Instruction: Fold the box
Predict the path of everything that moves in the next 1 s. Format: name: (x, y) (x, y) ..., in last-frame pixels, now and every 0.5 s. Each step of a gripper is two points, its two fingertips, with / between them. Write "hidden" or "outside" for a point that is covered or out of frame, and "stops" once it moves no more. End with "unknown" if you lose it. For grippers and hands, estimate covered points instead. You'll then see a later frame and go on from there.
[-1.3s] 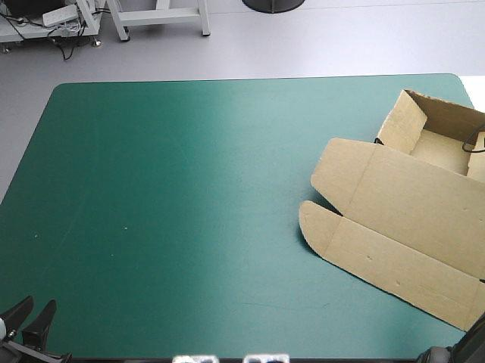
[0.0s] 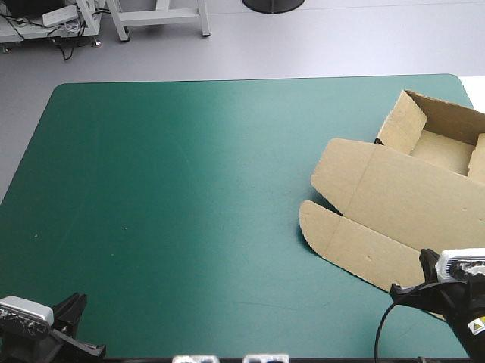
right gripper: (424, 250)/(458, 256) (413, 268)/(446, 270) (412, 271)/(444, 275)

